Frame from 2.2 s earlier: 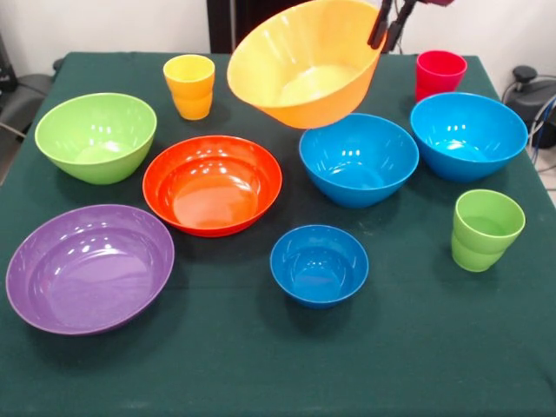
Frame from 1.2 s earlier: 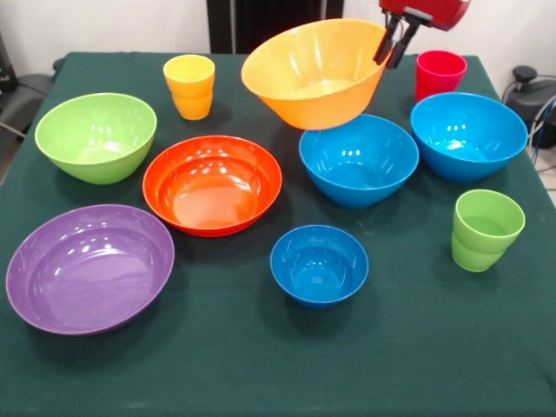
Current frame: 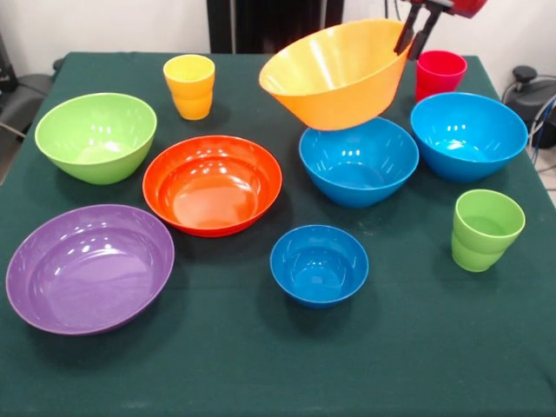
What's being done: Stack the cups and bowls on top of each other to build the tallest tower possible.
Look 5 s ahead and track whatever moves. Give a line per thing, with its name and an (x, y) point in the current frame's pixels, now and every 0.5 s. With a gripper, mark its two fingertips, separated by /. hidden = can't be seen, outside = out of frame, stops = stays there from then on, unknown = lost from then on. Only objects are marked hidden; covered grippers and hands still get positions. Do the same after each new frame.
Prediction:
large yellow bowl: (337, 75) (337, 66) (343, 73) (345, 90) (348, 104) (351, 114) (352, 118) (354, 121) (354, 121) (358, 122) (362, 124)
robot gripper: (398, 52)/(413, 58) (399, 38)/(415, 46) (408, 45)/(424, 53) (411, 66)/(426, 72) (414, 83)/(430, 88) (418, 97)/(432, 102) (419, 105)/(432, 110) (421, 107)/(435, 111) (421, 107)/(435, 111) (414, 104)/(440, 113) (404, 100)/(448, 114)

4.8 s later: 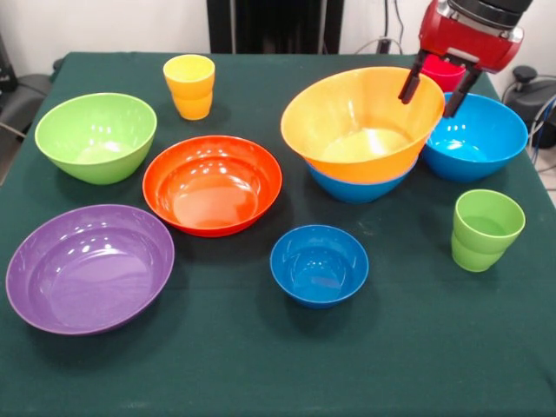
robot gripper: (404, 101)/(448, 115) (405, 98)/(449, 113) (408, 93)/(454, 107) (413, 87)/(460, 101) (418, 84)/(465, 99) (442, 76)/(487, 92) (482, 66)/(526, 81) (502, 63)/(548, 79) (538, 65)/(554, 83) outside outside

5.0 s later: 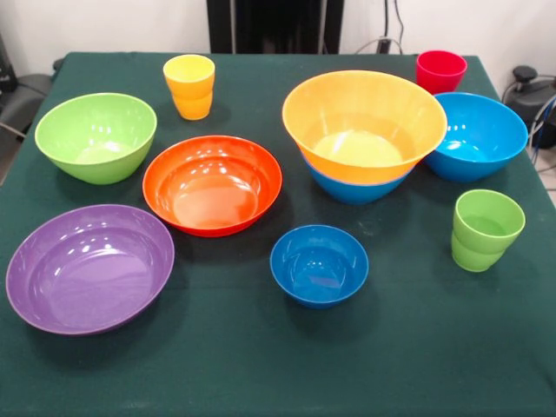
robot gripper: outside (533, 132)/(554, 152) (509, 171)/(554, 192) (524, 192)/(554, 214) (516, 212)/(554, 234) (441, 215)/(516, 233) (346, 203)/(419, 224) (280, 211)/(349, 234) (275, 242)/(338, 263) (285, 255)/(343, 276) (290, 256)/(348, 277)

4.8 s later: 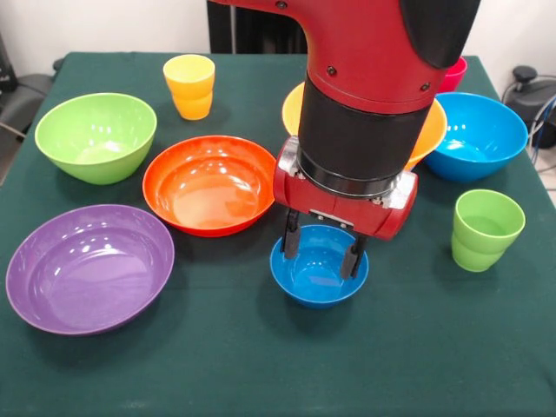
robot gripper: (289, 256)/(347, 277) (290, 256)/(349, 277) (313, 257)/(376, 277) (337, 262)/(400, 281) (339, 273)/(400, 291) (336, 281)/(395, 299) (332, 287)/(391, 305) (329, 293)/(389, 311) (329, 306)/(390, 324) (327, 309)/(388, 326) (326, 307)/(385, 324)

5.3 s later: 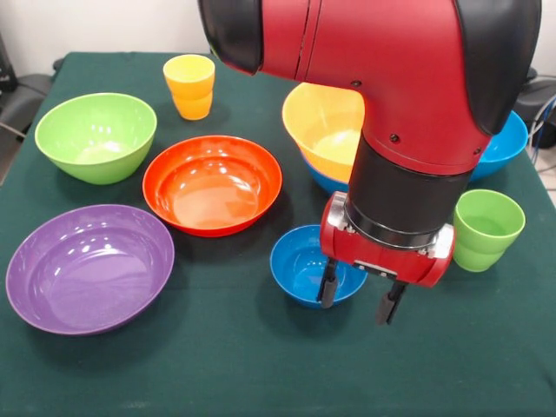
small blue bowl: (319, 266) (319, 266) (319, 266) (319, 266) (319, 266) (319, 266) (319, 266) (319, 266) (319, 266) (337, 281) (340, 279)
robot gripper: (325, 306)/(383, 323) (323, 293)/(382, 312) (325, 276)/(384, 295) (321, 260)/(376, 278) (314, 248)/(365, 266) (314, 249)/(362, 266) (320, 249)/(368, 266) (328, 251)/(379, 268) (334, 285)/(384, 301) (333, 303)/(381, 321) (336, 304)/(384, 322)

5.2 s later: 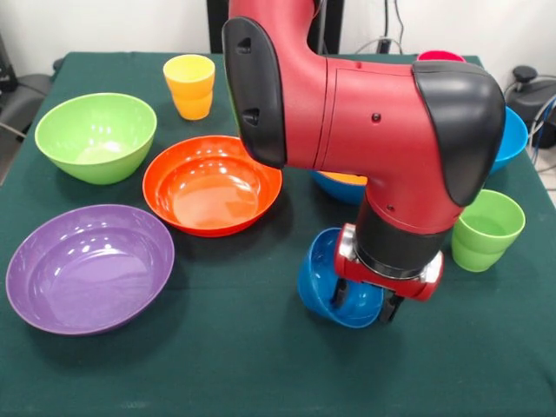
small blue bowl: (341, 279) (333, 284) (327, 291) (328, 292) (329, 280) (334, 250) (342, 214) (350, 183) (359, 121) (356, 59) (353, 24)
robot gripper: (337, 305)/(385, 322) (343, 296)/(389, 312) (352, 291)/(386, 304) (362, 292)/(379, 300) (363, 280)/(380, 289) (369, 250)/(387, 259) (380, 212)/(401, 223) (391, 177)/(413, 191) (402, 107)/(426, 125) (403, 41)/(427, 60) (402, 6)/(426, 23)

